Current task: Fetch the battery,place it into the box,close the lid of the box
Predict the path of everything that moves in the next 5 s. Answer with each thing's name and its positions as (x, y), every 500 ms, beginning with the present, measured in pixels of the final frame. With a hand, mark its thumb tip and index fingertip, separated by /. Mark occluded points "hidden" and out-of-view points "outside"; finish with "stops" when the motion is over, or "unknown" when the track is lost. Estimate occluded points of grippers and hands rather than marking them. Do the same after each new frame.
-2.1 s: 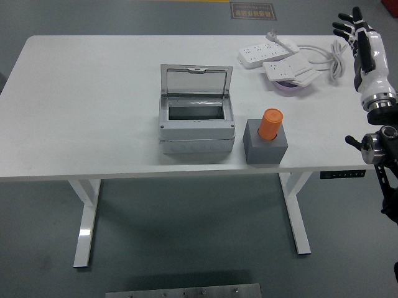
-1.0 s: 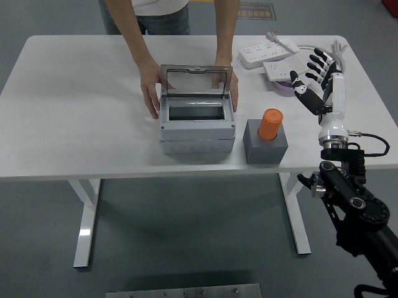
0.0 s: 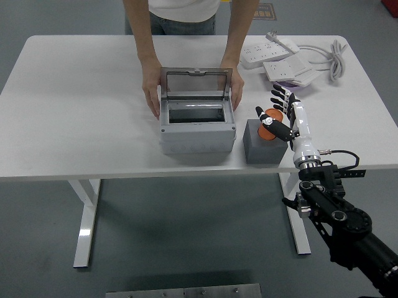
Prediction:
orange cylindrical battery: (271, 124) (271, 124) (271, 124) (271, 124) (272, 125) (271, 126) (270, 125) (272, 119) (275, 92) (254, 74) (229, 81)
right robot hand: (257, 107)/(274, 86) (249, 115)/(264, 92) (252, 120)/(267, 98) (252, 119)/(267, 97) (258, 117)/(264, 105) (260, 115)/(260, 109) (259, 113)/(259, 107) (259, 104)/(258, 98) (260, 76)/(258, 73) (233, 67)/(231, 64) (209, 80)/(206, 75)

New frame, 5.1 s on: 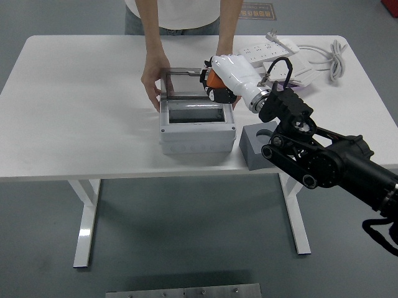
orange cylindrical battery: (223, 84) (202, 82) (212, 89) (216, 98) (210, 103) (204, 105) (205, 109) (202, 110) (200, 109) (206, 108) (213, 102)
right robot hand: (205, 83)/(201, 78) (184, 82)/(181, 77) (196, 88)/(194, 82) (201, 98)/(198, 91) (194, 103)/(192, 97) (187, 105)/(185, 99) (189, 110)/(186, 104) (185, 111)/(182, 105) (184, 109)/(181, 104) (190, 107)/(187, 102) (197, 101)/(195, 96)
left robot hand: outside (0, 297)/(6, 293) (0, 297)/(7, 293) (0, 297)/(5, 288) (0, 295)/(3, 284) (0, 292)/(4, 280) (0, 290)/(4, 277) (0, 290)/(4, 277) (0, 290)/(5, 276) (0, 289)/(7, 274) (0, 289)/(8, 274)

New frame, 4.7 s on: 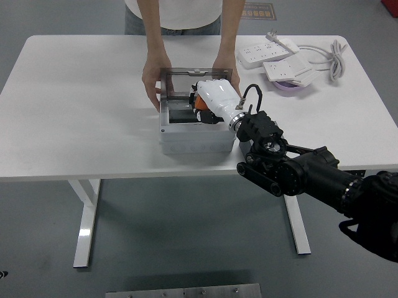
orange cylindrical battery: (209, 107) (216, 98) (216, 97) (213, 101) (213, 101) (214, 102) (214, 103) (214, 104) (214, 106) (213, 108) hidden
right robot hand: (193, 106)/(190, 101) (200, 97)/(197, 92) (200, 95)/(197, 90) (197, 100)/(194, 94) (198, 100)/(194, 94) (198, 102)/(193, 93) (198, 103)/(192, 92) (197, 103)/(192, 92) (196, 103)/(192, 94) (191, 106)/(189, 94) (173, 110)/(177, 88)
left robot hand: (0, 288)/(7, 273) (0, 289)/(9, 274) (0, 289)/(10, 274) (0, 289)/(9, 274) (0, 289)/(10, 274) (0, 290)/(12, 272) (0, 291)/(14, 270) (0, 294)/(15, 269) (0, 295)/(15, 271) (0, 296)/(15, 273) (0, 297)/(15, 280)

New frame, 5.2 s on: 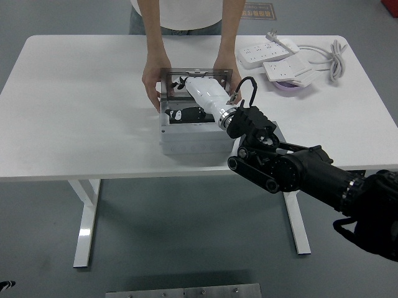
transparent box lid: (196, 84) (197, 89) (197, 89) (197, 89) (197, 89) (197, 92) (198, 98) (198, 117) stops
right robot hand: (166, 111)/(172, 86) (140, 85)/(148, 58) (149, 76)/(164, 63) (160, 71)/(176, 64) (166, 73)/(181, 67) (165, 86)/(181, 77) (162, 99)/(178, 88) (170, 107)/(186, 99) (184, 103)/(201, 97) (219, 77)/(230, 76) (274, 53)/(269, 56)
left robot hand: (0, 297)/(14, 283) (0, 297)/(11, 291) (0, 297)/(12, 288) (0, 297)/(13, 285) (0, 297)/(15, 284) (0, 297)/(14, 288) (0, 297)/(10, 296) outside outside outside outside
human hand on the left: (172, 95)/(160, 110) (173, 100)/(161, 116) (173, 100)/(161, 116) (173, 101)/(161, 116) (173, 101)/(161, 116) (173, 101)/(161, 116) (172, 101)/(161, 116) (172, 101)/(161, 116) (168, 92)/(158, 107) (149, 55)/(147, 70) outside
human hand on the right: (216, 94)/(234, 107) (218, 98)/(236, 114) (218, 98)/(236, 114) (218, 98)/(236, 114) (218, 98)/(236, 114) (218, 98)/(236, 114) (219, 98)/(236, 114) (219, 98)/(236, 113) (219, 92)/(233, 105) (218, 72)/(221, 76) outside

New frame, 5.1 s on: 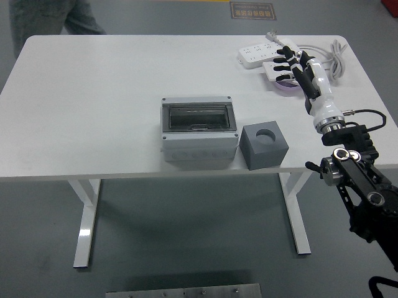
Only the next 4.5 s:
right robot hand: (285, 48)/(277, 52) (318, 81)/(315, 56) (330, 74)/(334, 55) (332, 58)/(338, 49) (330, 54)/(336, 45) (330, 52)/(336, 44) (330, 54)/(334, 45) (326, 57)/(330, 46) (320, 56)/(332, 39) (322, 44)/(346, 20)

